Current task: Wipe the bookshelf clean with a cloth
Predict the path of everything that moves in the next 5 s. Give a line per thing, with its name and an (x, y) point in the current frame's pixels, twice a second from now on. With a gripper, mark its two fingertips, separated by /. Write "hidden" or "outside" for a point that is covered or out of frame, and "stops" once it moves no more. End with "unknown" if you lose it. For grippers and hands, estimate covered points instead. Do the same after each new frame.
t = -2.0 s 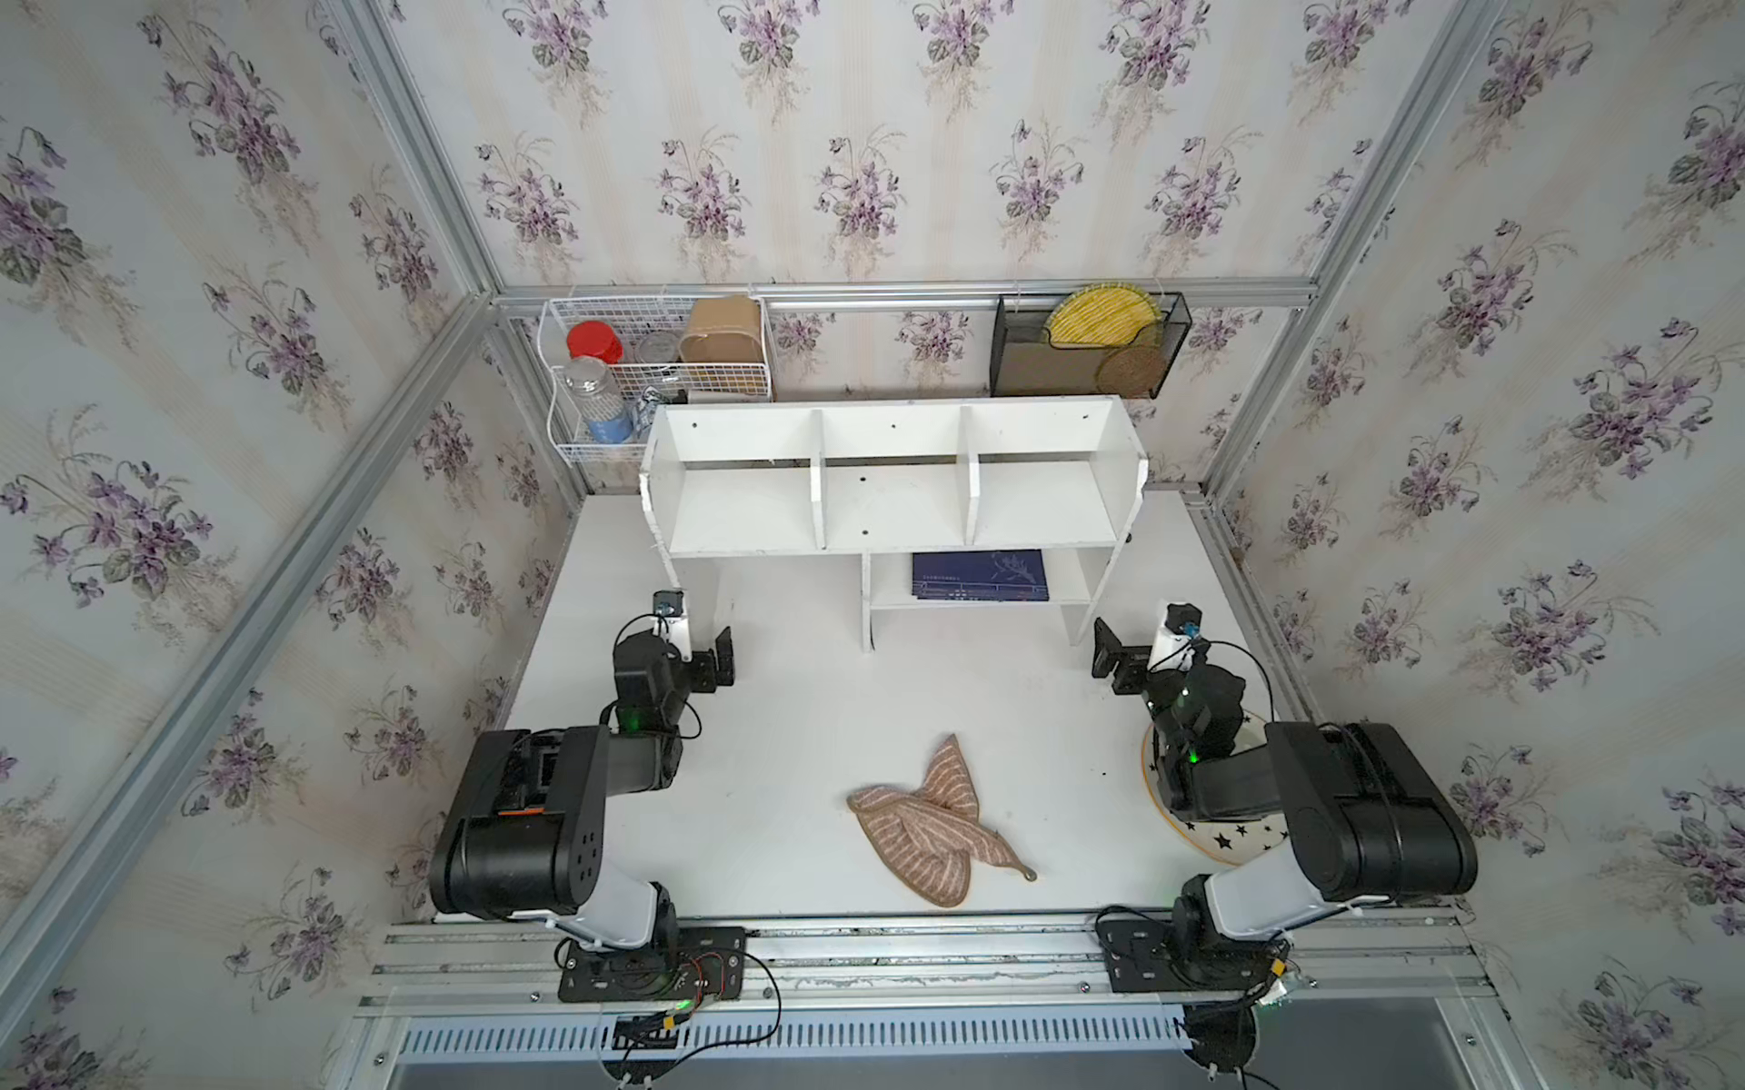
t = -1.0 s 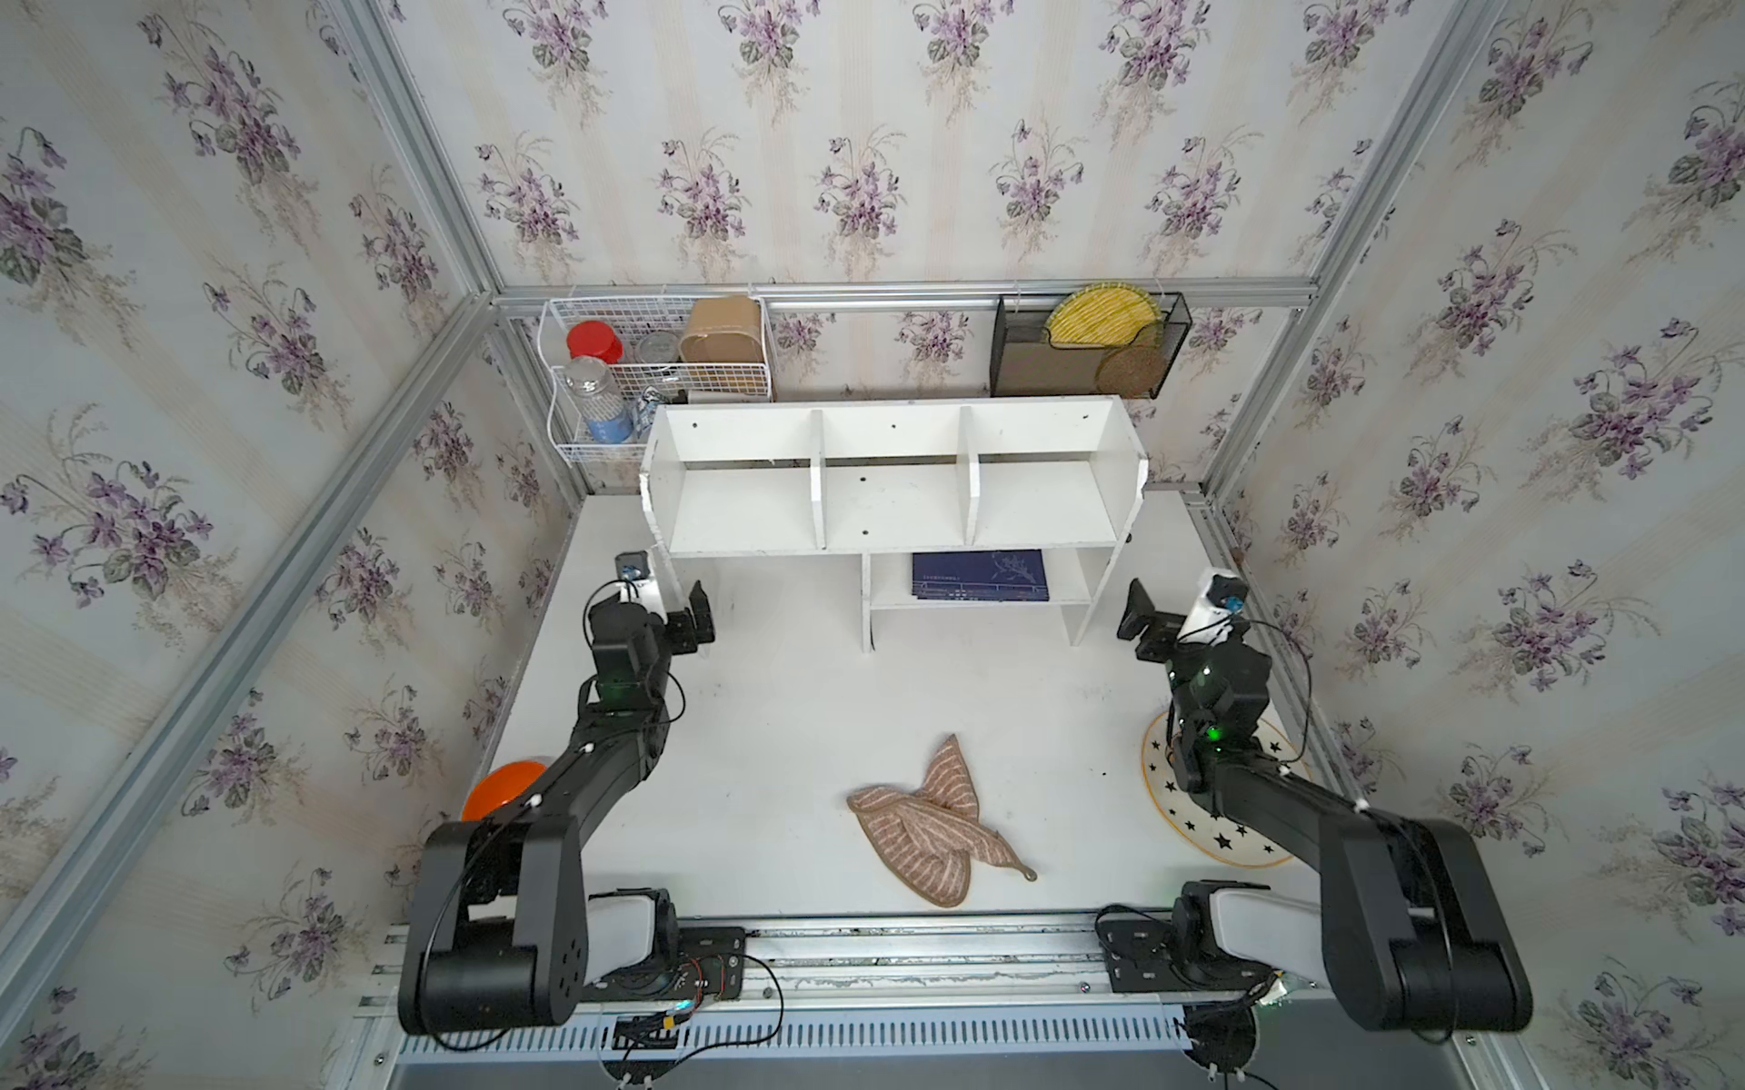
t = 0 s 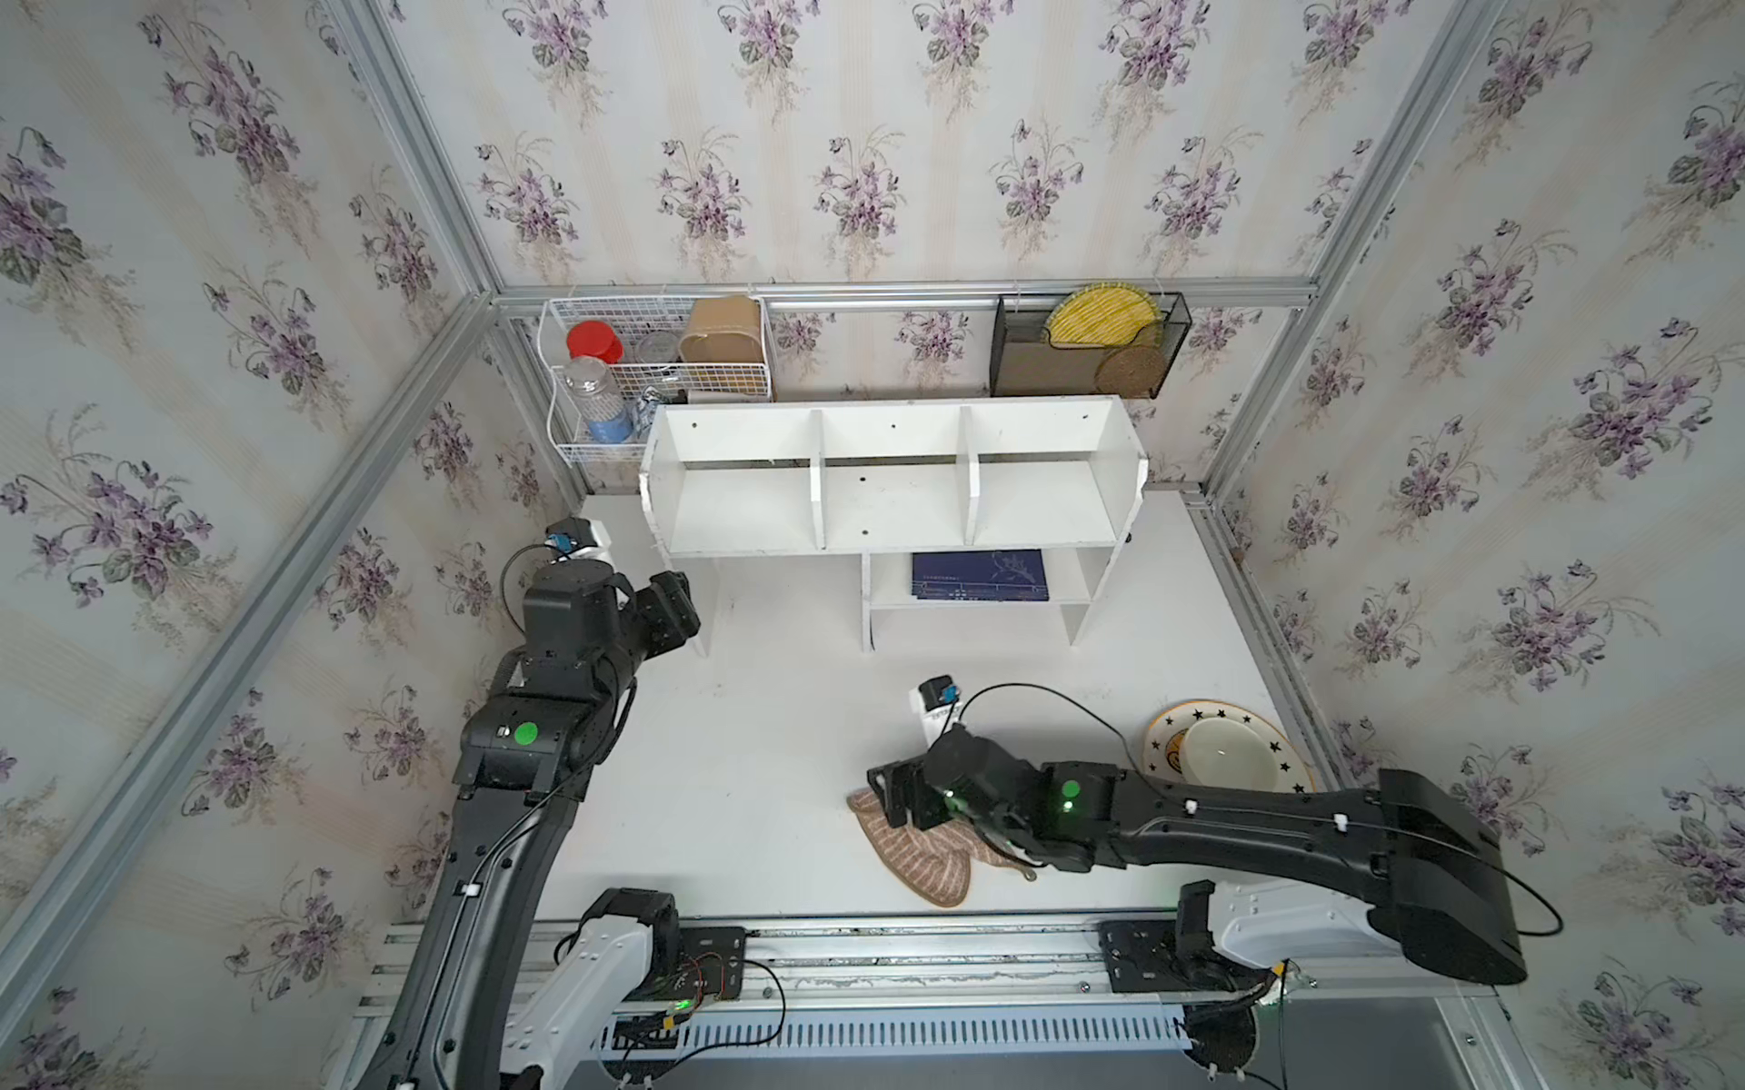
brown striped cloth: (935, 826) (945, 822) (959, 734) (977, 591) (961, 585) (921, 670) (889, 741) (853, 744) (862, 744) (875, 619) (868, 594)
robot's left gripper: (627, 600)/(684, 578) (628, 619)/(689, 599) (623, 542)/(687, 522) (648, 516)/(695, 503) (682, 511)/(702, 506) (707, 520)/(709, 519) (715, 530)/(717, 530) (674, 517)/(718, 508) (651, 519)/(699, 503) (699, 523)/(701, 522) (648, 514)/(699, 497)
robot's right gripper: (873, 771)/(931, 751) (872, 841)/(921, 826) (896, 803)/(899, 802) (964, 573)/(967, 573) (1057, 430)/(1060, 431) (933, 616)/(936, 615) (906, 725)/(936, 720) (841, 761)/(897, 745) (891, 755)/(894, 755) (873, 613)/(877, 613) (881, 601)/(884, 600)

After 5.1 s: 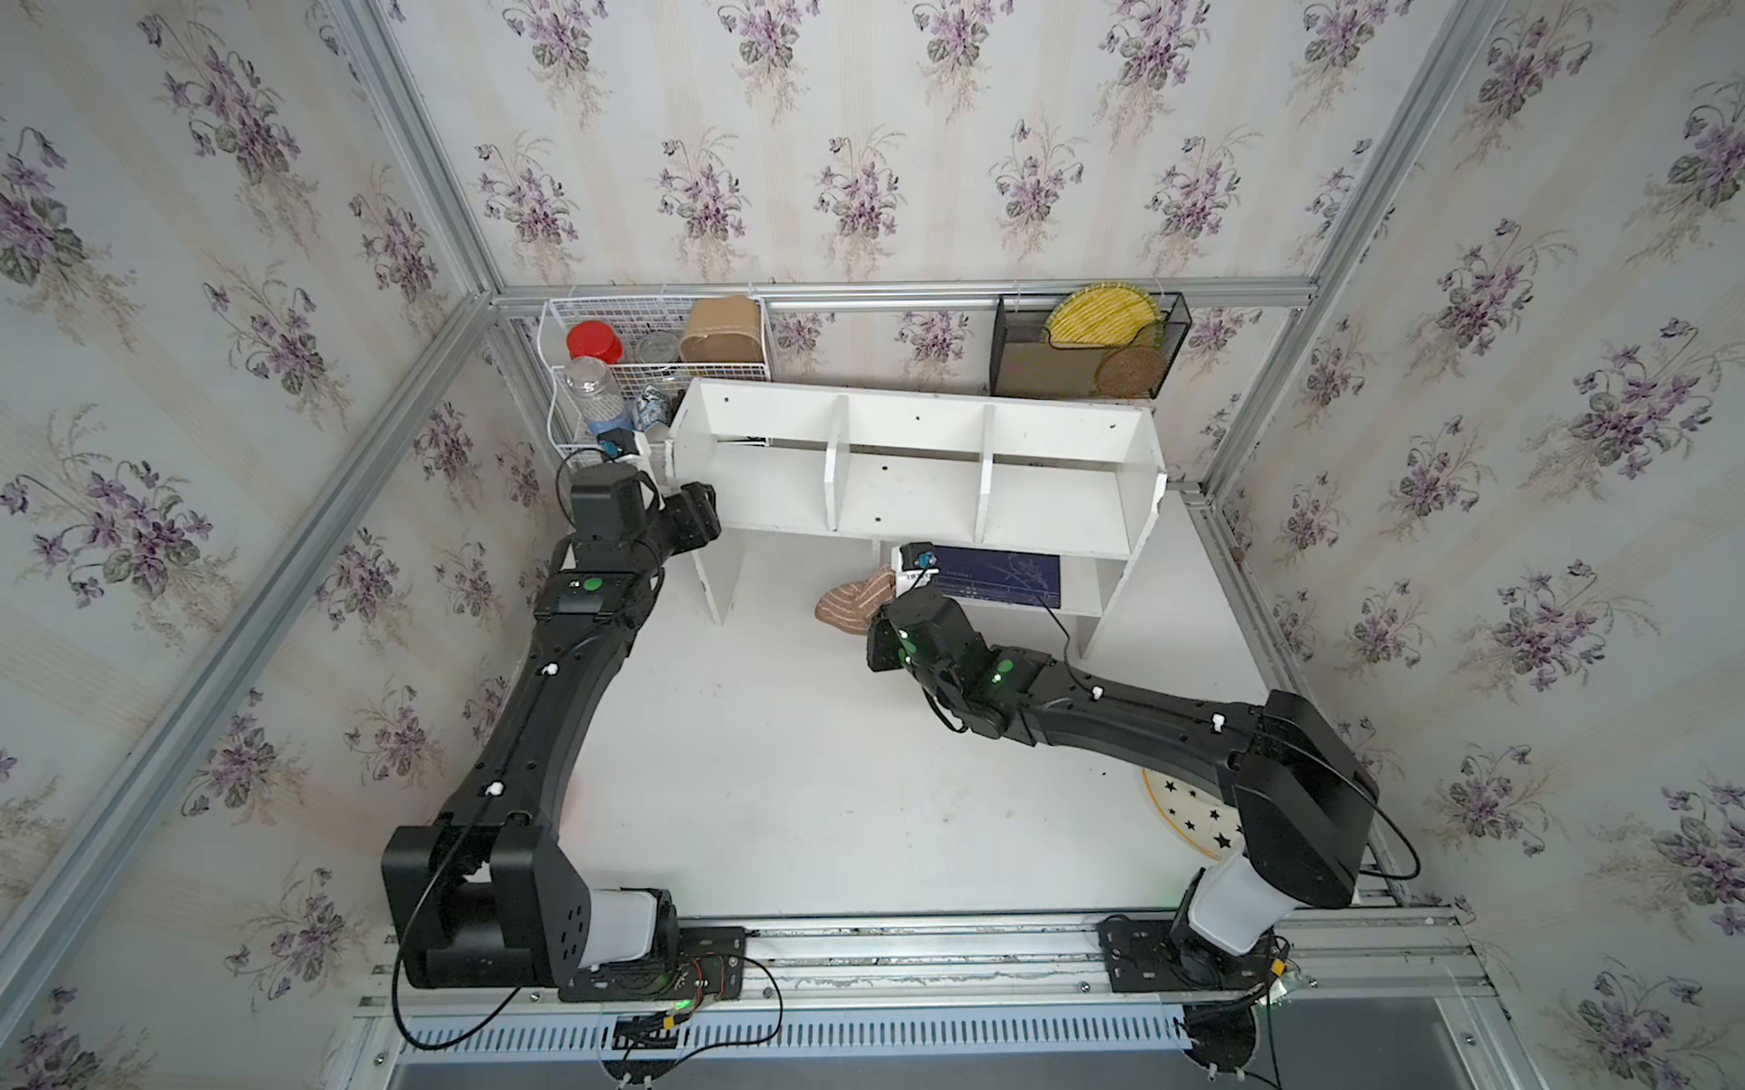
brown striped cloth: (864, 602) (860, 607) (854, 605) (849, 602) (870, 623) (975, 585) (1097, 567) (997, 555) (1036, 555) (1079, 578) (1044, 605)
robot's left gripper: (662, 505)/(710, 491) (685, 501)/(692, 501) (667, 538)/(677, 537) (678, 516)/(688, 516) stops
robot's right gripper: (876, 608)/(880, 608) (873, 615)/(877, 614) (857, 580)/(861, 579) (851, 590)/(854, 589) (872, 644)/(876, 643) (1020, 584)/(1023, 584) (1136, 544)/(1140, 545) (965, 558)/(968, 558) (1092, 530)/(1096, 531) (1114, 610)/(1118, 612) (1042, 606)/(1045, 607)

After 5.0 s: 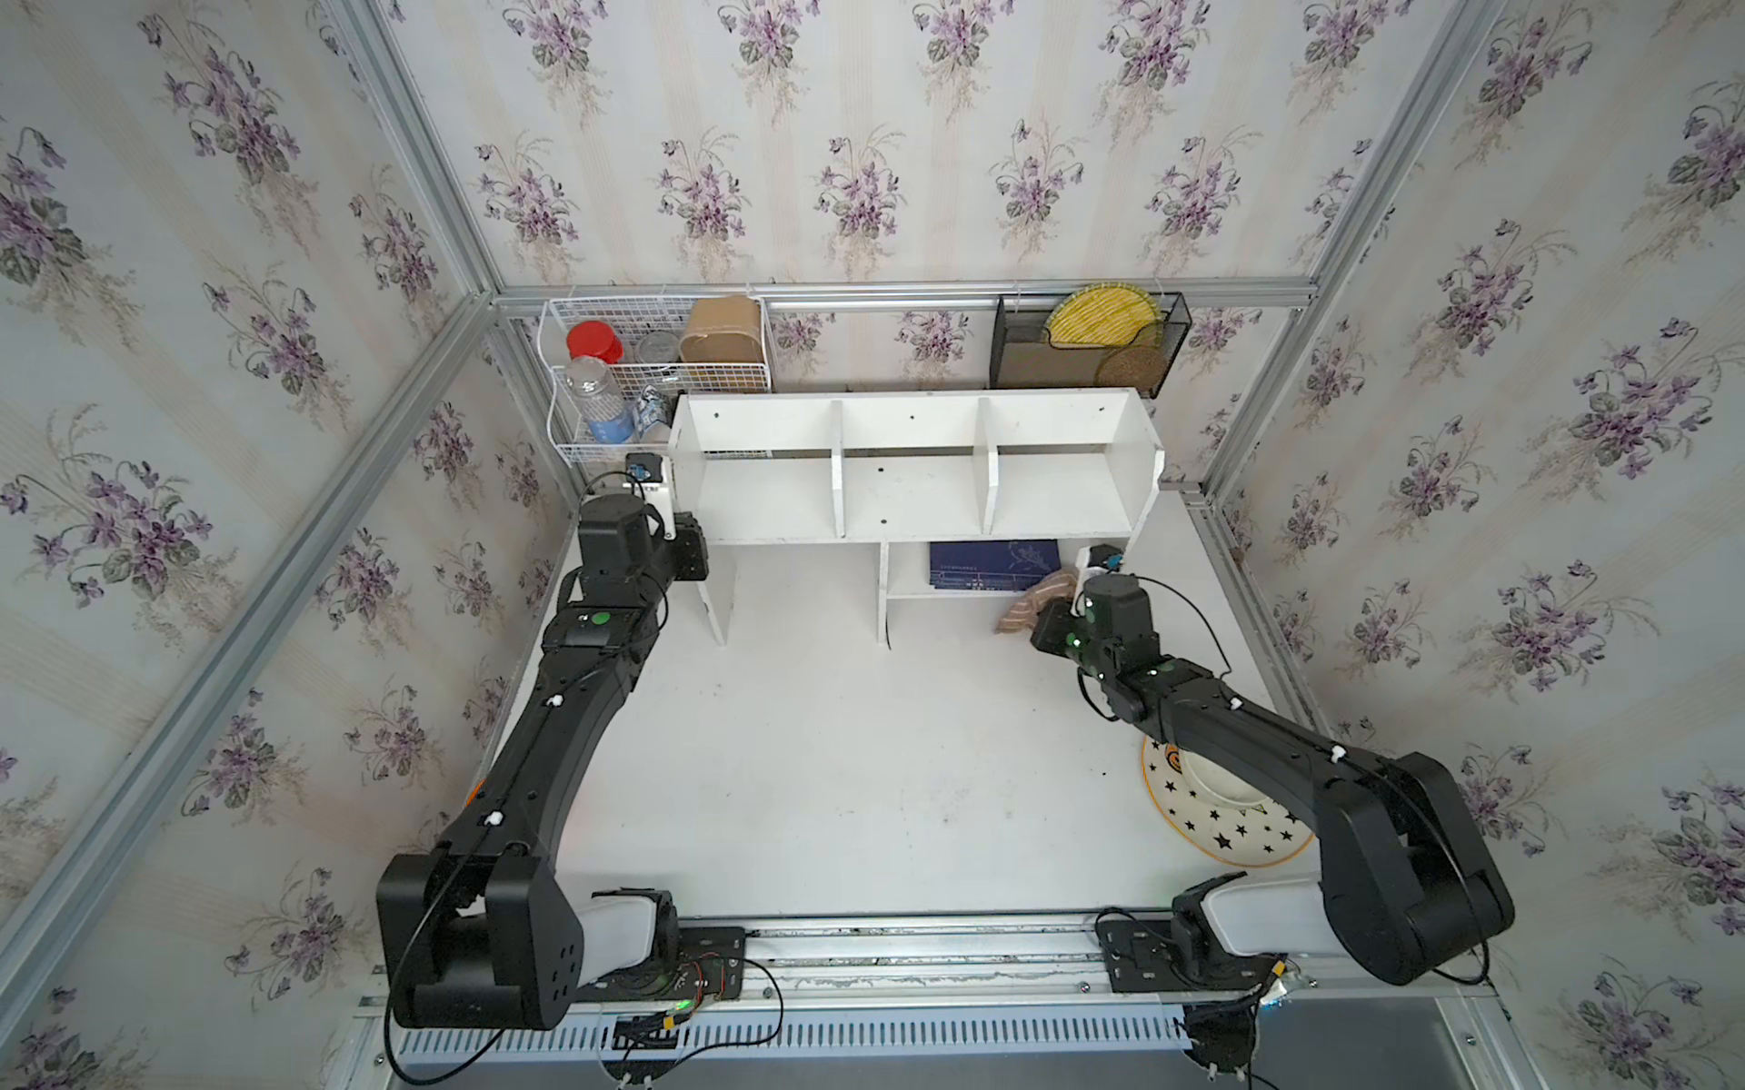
brown striped cloth: (1044, 605) (889, 613) (1061, 599) (1098, 501) (1061, 474) (1049, 490) (1062, 495) (1053, 489) (1043, 484) (1040, 488) (1058, 532)
robot's right gripper: (1042, 606)/(1045, 607) (899, 608)/(902, 608) (1067, 598)/(1071, 599) (1123, 484)/(1126, 485) (1056, 492)/(1059, 493) (1018, 471)/(1021, 472) (1048, 508)/(1051, 509) (1049, 468)/(1052, 469) (1034, 499)/(1038, 500) (1049, 478)/(1053, 479) (1081, 515)/(1085, 515)

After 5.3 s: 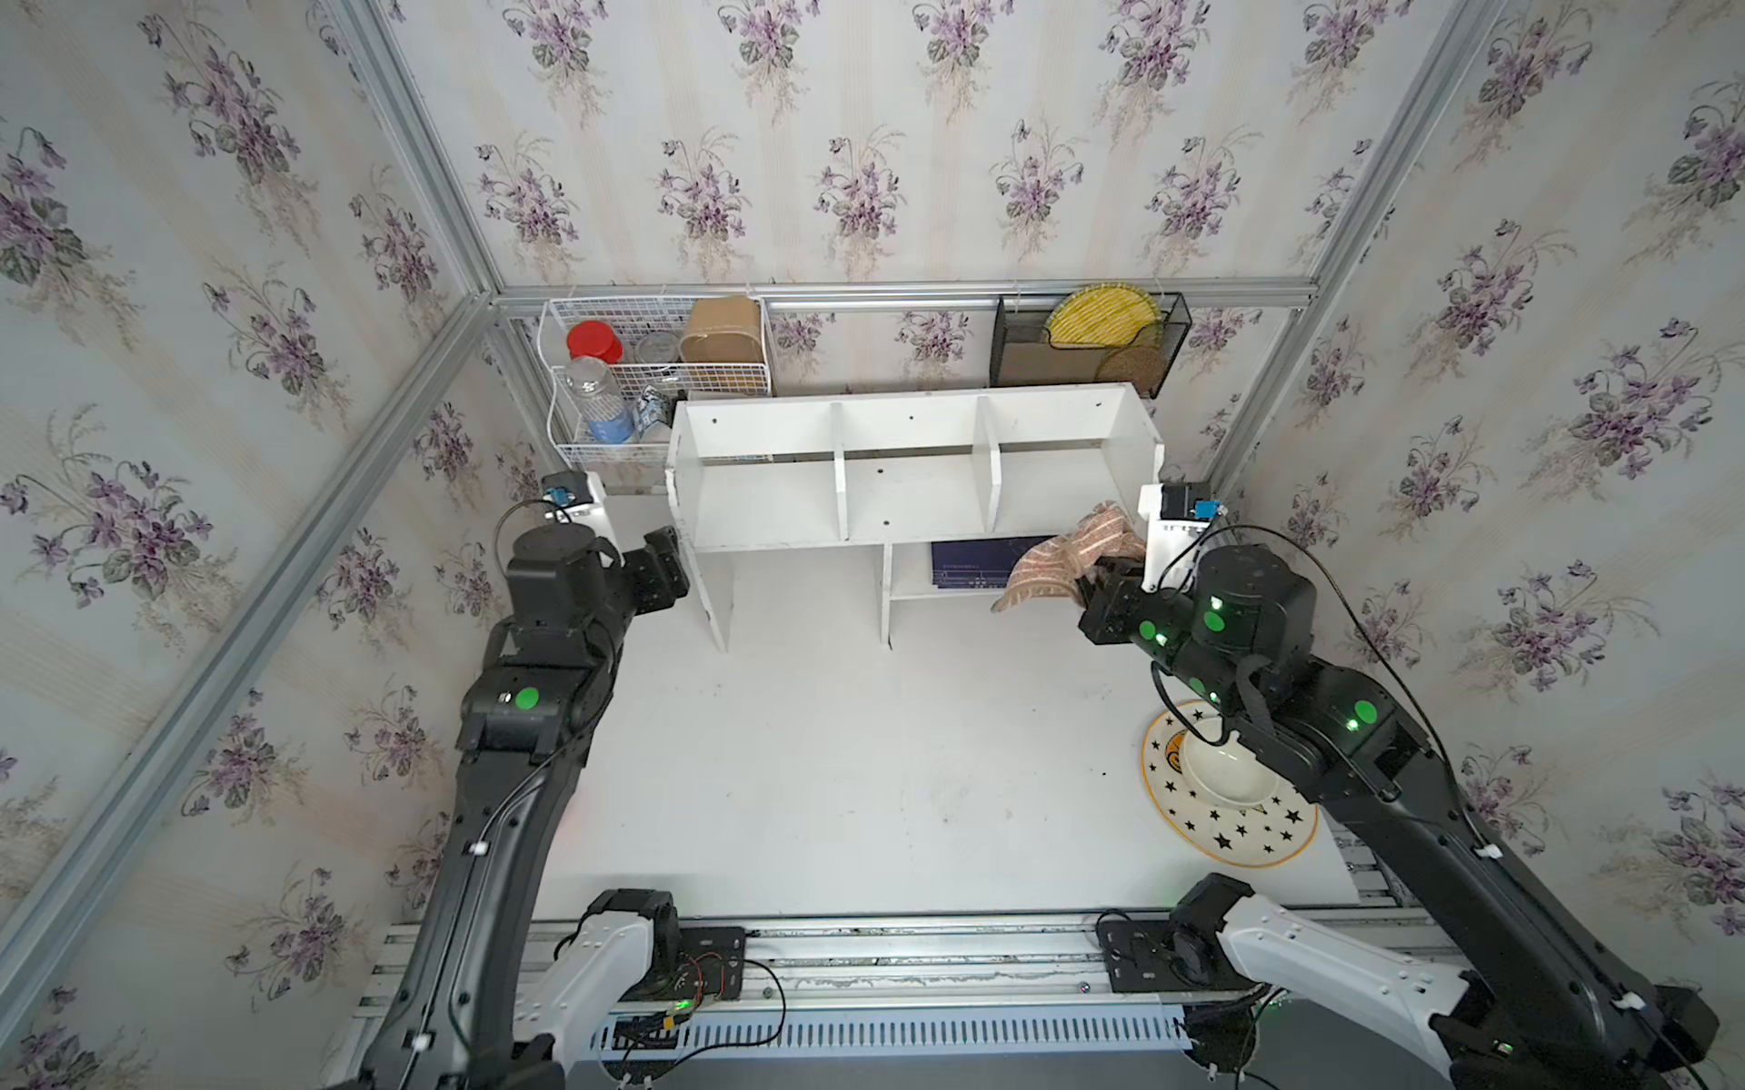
brown striped cloth: (1069, 559) (958, 586) (913, 601) (906, 557) (901, 510) (894, 513) (904, 513) (902, 537) (911, 540) stops
robot's left gripper: (608, 546)/(672, 531) (843, 594)/(872, 638) (897, 568)/(904, 601) (889, 543)/(891, 546) (904, 464)/(907, 465) (908, 491)/(911, 492) (920, 458)/(923, 459) (909, 489)/(912, 490) (962, 527)/(965, 527) (903, 511)/(907, 511) (947, 519)/(951, 520)
robot's right gripper: (1073, 556)/(1077, 556) (954, 591)/(955, 589) (909, 615)/(908, 613) (981, 530)/(1002, 517) (1128, 453)/(1189, 477) (1138, 487)/(1144, 487) (1136, 488)/(1146, 489) (1134, 499)/(1144, 499) stops

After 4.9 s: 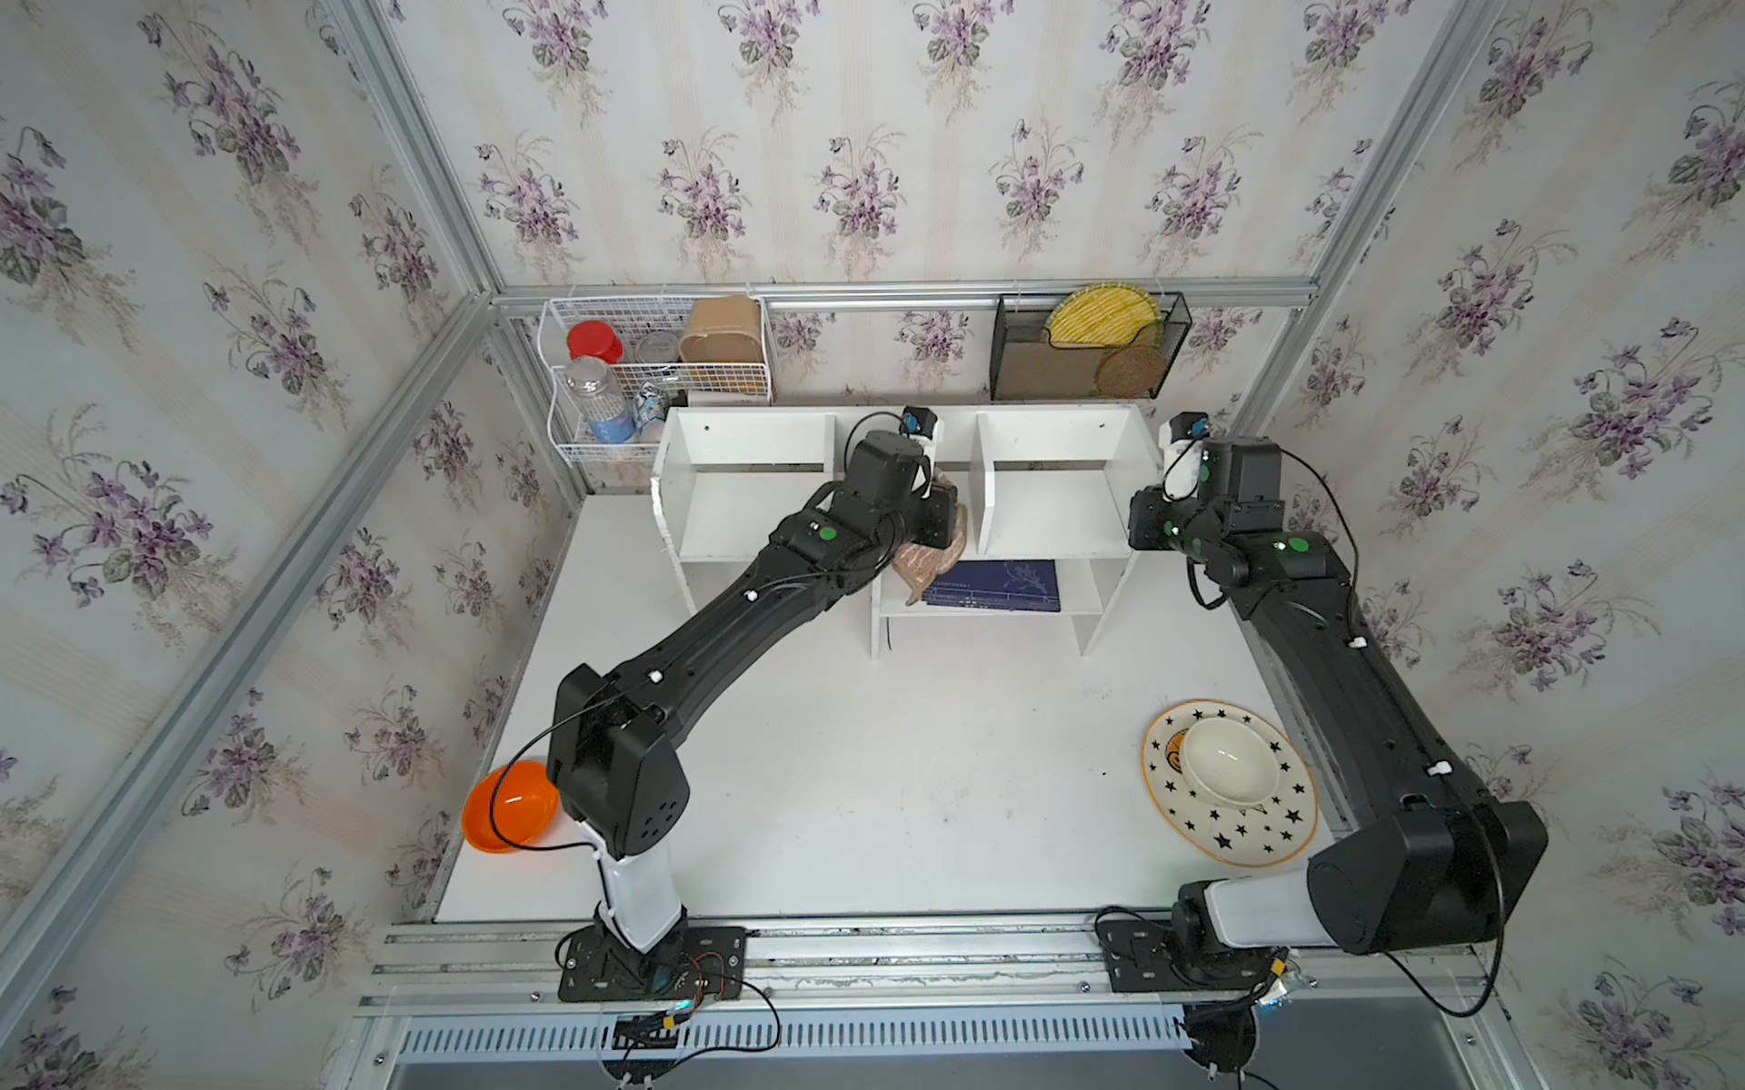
brown striped cloth: (927, 545) (844, 538) (737, 525) (811, 529) (842, 520) (873, 510) (885, 504) (868, 503) (851, 502) (874, 538) (865, 530)
robot's left gripper: (948, 496)/(951, 496) (838, 482)/(842, 482) (748, 505)/(751, 504) (827, 485)/(830, 485) (718, 512)/(722, 511) (791, 469)/(794, 468) (918, 453)/(921, 453) (856, 457)/(861, 457) (813, 470)/(817, 469) (891, 495)/(895, 495) (846, 480)/(850, 480)

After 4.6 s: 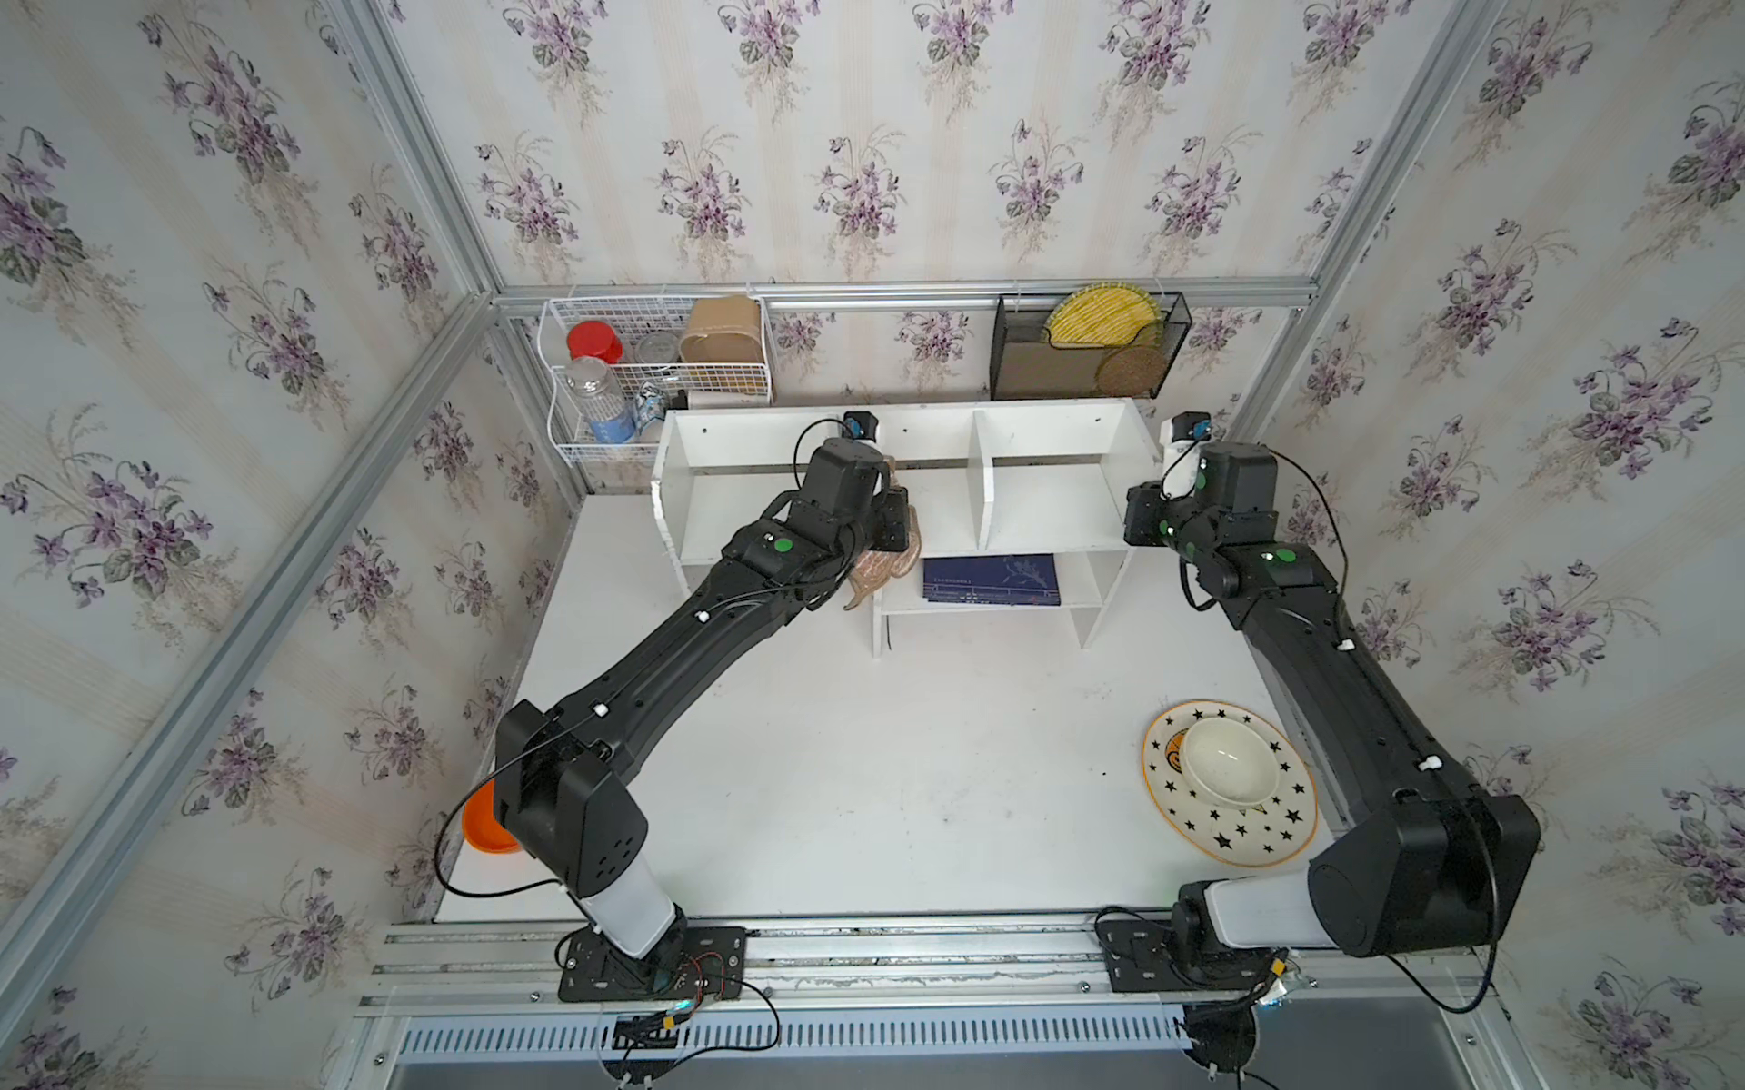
brown striped cloth: (881, 548) (862, 526) (870, 533) (879, 541) (883, 492) (748, 523) (776, 536) stops
robot's left gripper: (889, 498)/(893, 498) (856, 482)/(860, 482) (932, 488)/(936, 489) (880, 499)/(885, 500) (910, 448)/(914, 449) (713, 461)/(718, 460) (789, 504)/(793, 504) (756, 490)/(759, 489) (785, 477)/(789, 477) (760, 505)/(764, 505) (773, 495)/(777, 495)

